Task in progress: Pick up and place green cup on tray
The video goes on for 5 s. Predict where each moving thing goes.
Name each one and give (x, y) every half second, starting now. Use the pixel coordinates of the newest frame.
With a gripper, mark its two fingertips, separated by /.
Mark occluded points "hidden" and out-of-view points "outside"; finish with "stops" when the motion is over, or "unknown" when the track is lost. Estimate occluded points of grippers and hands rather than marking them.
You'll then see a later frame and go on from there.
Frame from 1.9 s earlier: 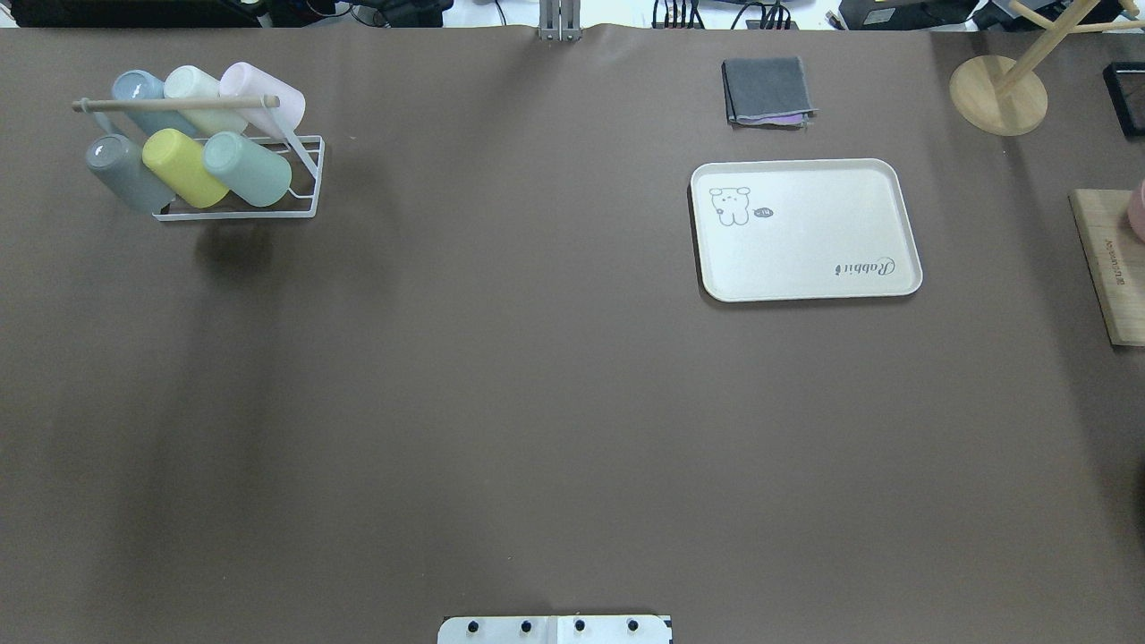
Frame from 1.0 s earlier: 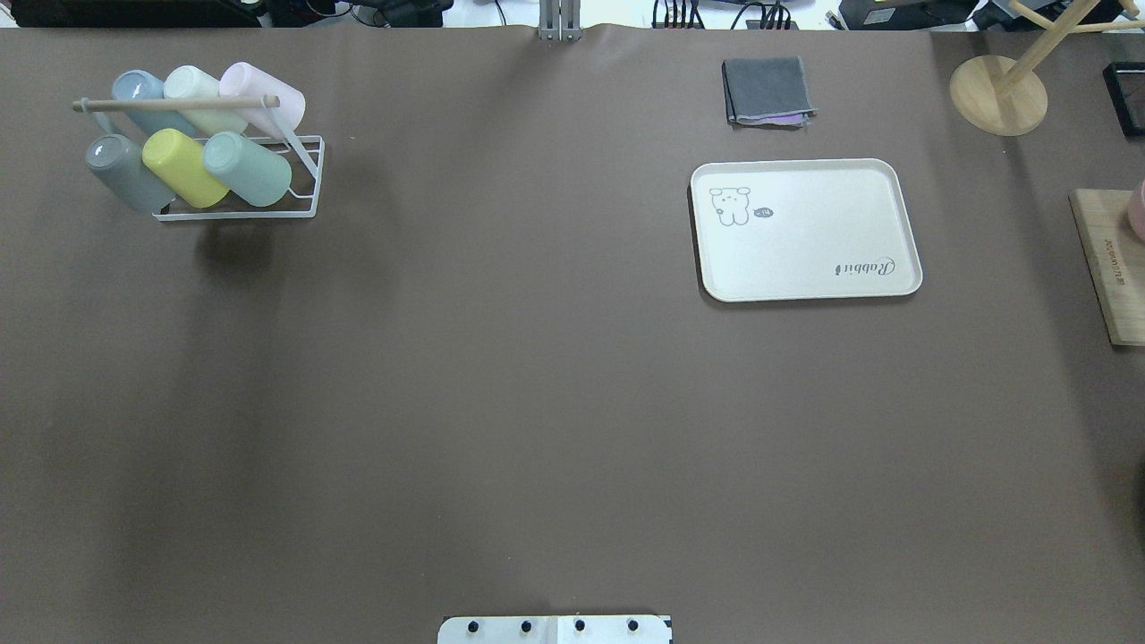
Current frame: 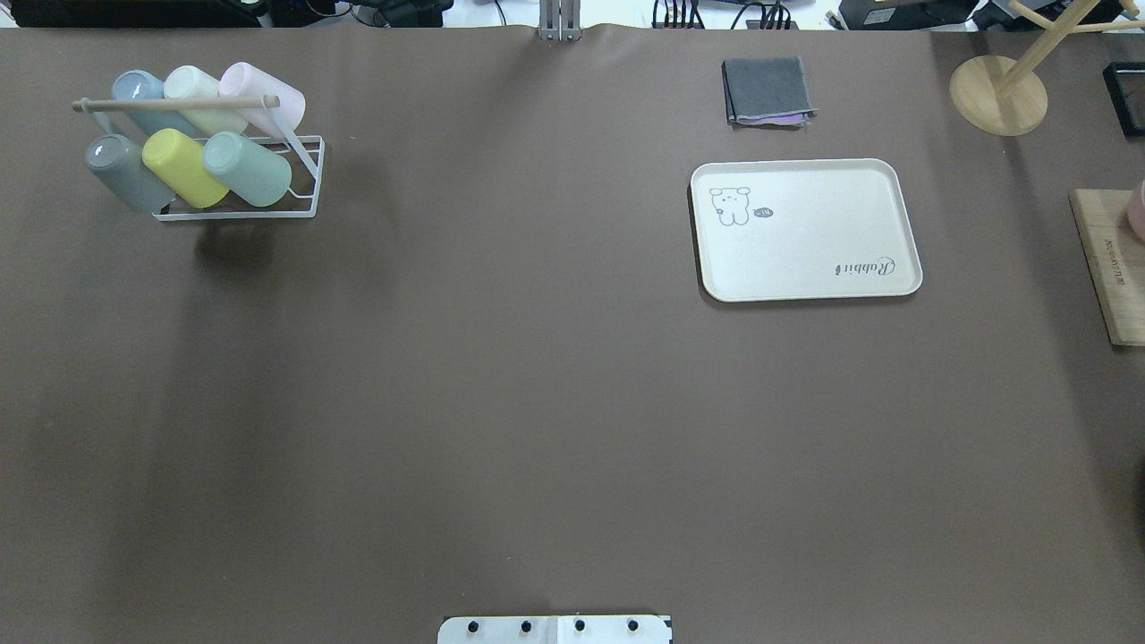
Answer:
robot's left gripper: outside outside outside outside (75, 168)/(163, 177) (193, 203)/(248, 264) (230, 197)/(230, 269) (256, 192)/(211, 244) (277, 192)/(218, 228) (283, 182)/(222, 214) (287, 161)/(227, 193)
robot's right gripper: outside outside outside outside (1012, 201)/(1072, 194) (925, 190)/(975, 186) (906, 188)/(949, 183) (893, 202)/(935, 198) (882, 210)/(919, 206) (888, 213)/(915, 209) (891, 214)/(916, 211)

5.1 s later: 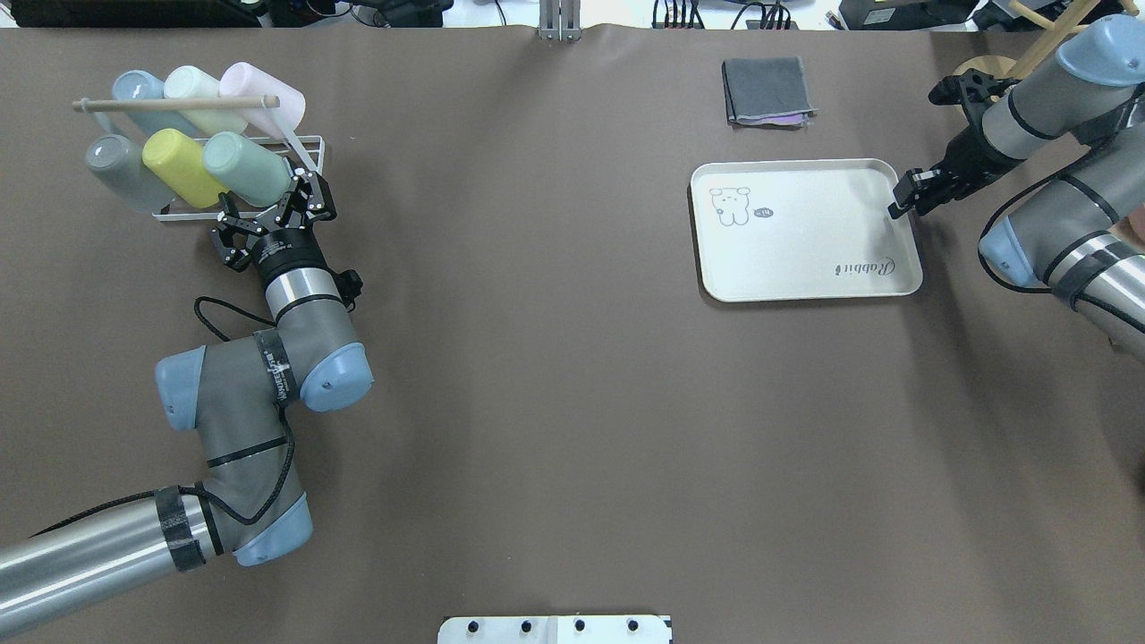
green cup: (247, 168) (245, 167) (243, 165) (241, 164) (236, 163) (228, 164) (221, 159) (213, 148) (208, 134) (204, 116) (284, 93)
white rabbit tray: (805, 231) (807, 231) (799, 231) (789, 232) (750, 224) (669, 204) (603, 231) (564, 295) (546, 324) stops
robot's left gripper: (288, 158)/(229, 191) (279, 152)/(221, 185) (280, 151)/(222, 183) (278, 148)/(224, 178) (268, 145)/(224, 168) (258, 147)/(213, 171) (256, 142)/(209, 164) (247, 130)/(198, 151) (235, 120)/(183, 141) (240, 102)/(188, 123) (310, 73)/(272, 104)
robot's right gripper: (891, 215)/(916, 211) (898, 214)/(908, 213) (898, 211)/(900, 211) (890, 204)/(892, 204) (860, 192)/(862, 192) (784, 185)/(787, 185) (713, 212)/(716, 212) (675, 288)/(678, 288) (664, 312)/(666, 312) stops

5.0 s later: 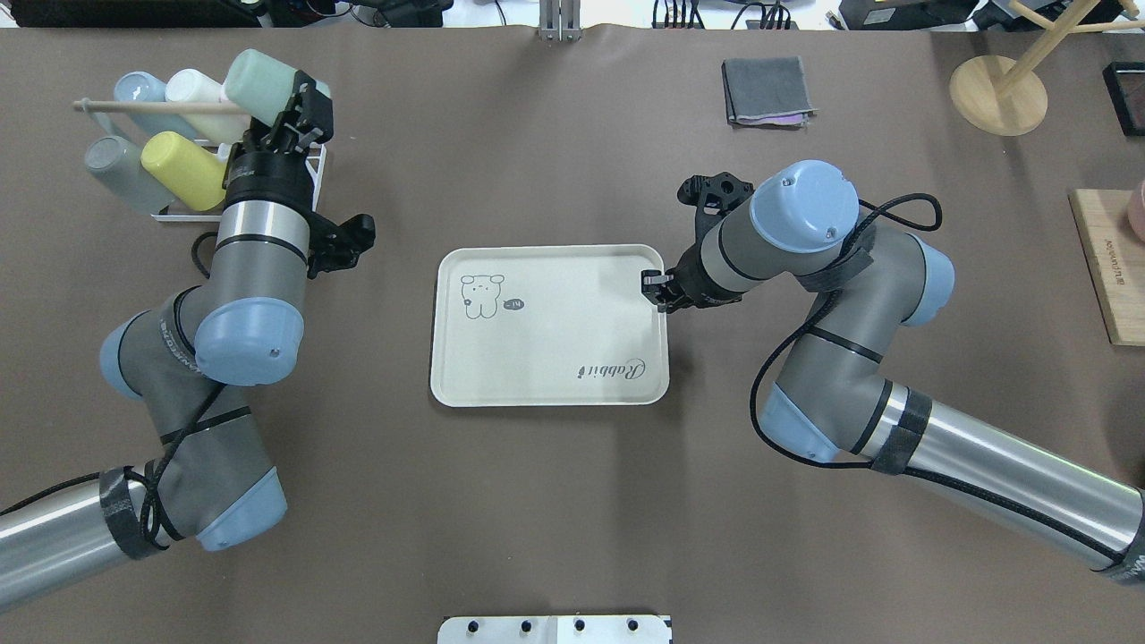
green cup: (275, 91) (397, 119) (493, 169) (542, 208) (570, 237) (556, 277) (548, 273) (541, 268) (547, 259) (552, 276) (557, 286)
robot's left gripper: (301, 76)/(262, 105) (415, 82)/(403, 131) (492, 139)/(508, 194) (537, 188)/(561, 237) (565, 220)/(590, 265) (550, 264)/(573, 306) (541, 266)/(566, 307) (535, 253)/(562, 291) (539, 244)/(568, 281) (544, 258)/(572, 296) (547, 273)/(575, 310)
robot's right gripper: (662, 306)/(665, 307) (659, 293)/(701, 295) (738, 233)/(800, 226) (935, 182)/(999, 168) outside outside outside stops

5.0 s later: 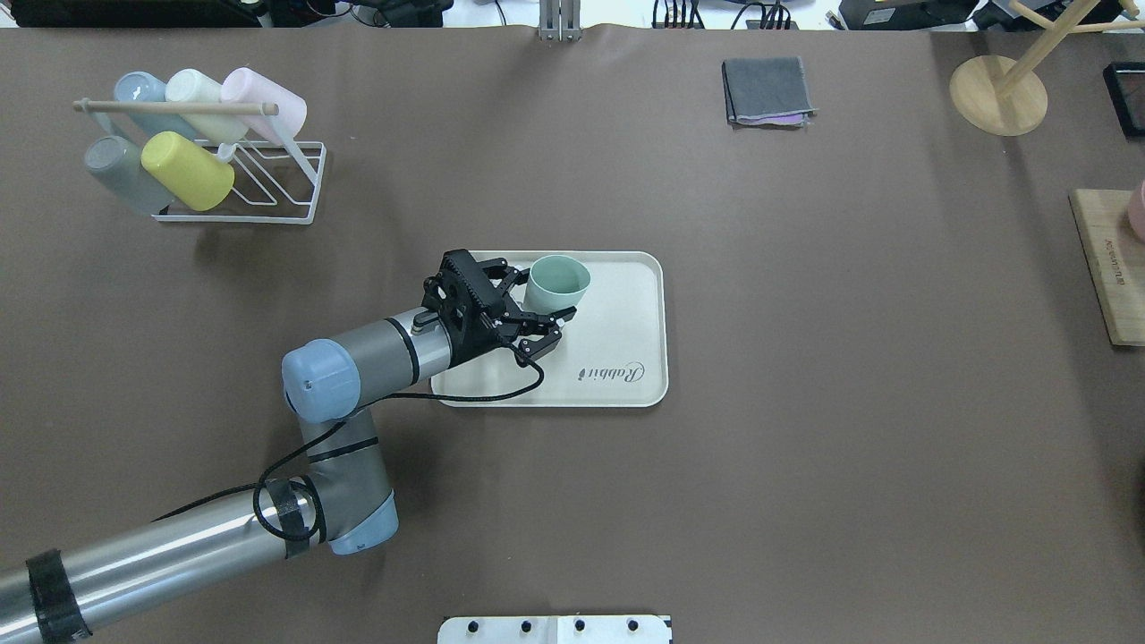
green cup: (556, 286) (558, 286) (557, 288) (544, 307) stops
robot's left gripper: (547, 272)/(575, 310) (550, 274)/(578, 311) (549, 272)/(579, 313) (542, 268)/(579, 319) (548, 260)/(587, 313) (576, 207)/(622, 260) (550, 90)/(606, 141) (376, 23)/(439, 70) outside/(215, 26) outside/(47, 21) outside

